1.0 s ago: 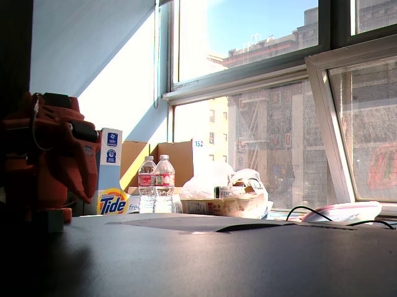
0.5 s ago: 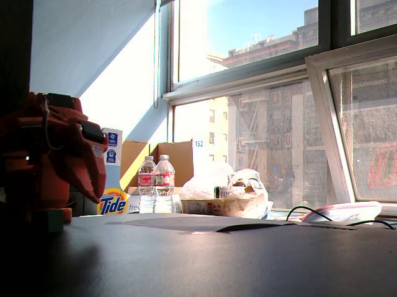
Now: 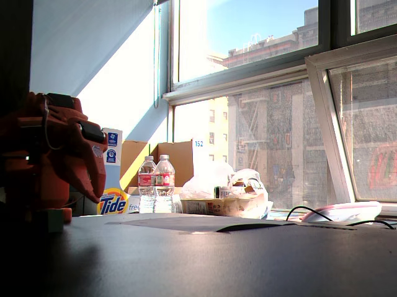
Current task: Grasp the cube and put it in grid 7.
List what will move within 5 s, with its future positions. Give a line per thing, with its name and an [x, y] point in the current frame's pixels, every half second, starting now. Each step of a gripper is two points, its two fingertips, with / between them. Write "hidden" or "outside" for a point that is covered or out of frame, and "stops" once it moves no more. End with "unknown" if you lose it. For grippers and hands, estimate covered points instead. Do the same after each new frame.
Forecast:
green cube: [48, 221] [48, 221] [48, 221] [48, 221] [48, 221] [48, 221] [48, 221] [50, 214] [145, 148] [203, 151] [201, 190]
red robot gripper: [97, 202]/[100, 197] [98, 202]/[100, 197] [98, 196]/[100, 191] [89, 163]/[92, 157] [44, 162]/[71, 155] [25, 198]/[67, 186] [30, 217]/[73, 207] [34, 221]/[67, 219] [135, 156]/[157, 150] [195, 157]/[210, 151] [192, 195]/[207, 190]

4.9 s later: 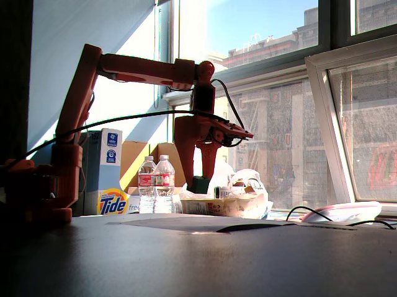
green cube: [200, 185] [205, 211] stops
red robot gripper: [190, 190]/[207, 185] [196, 214]/[210, 209] [200, 216]/[212, 210] [197, 184]/[222, 181] [177, 110]/[182, 106] [98, 154]/[101, 149] [105, 179]/[109, 173] [114, 172]/[116, 166] [115, 173]/[117, 167] [107, 190]/[109, 184] [101, 199]/[103, 194]

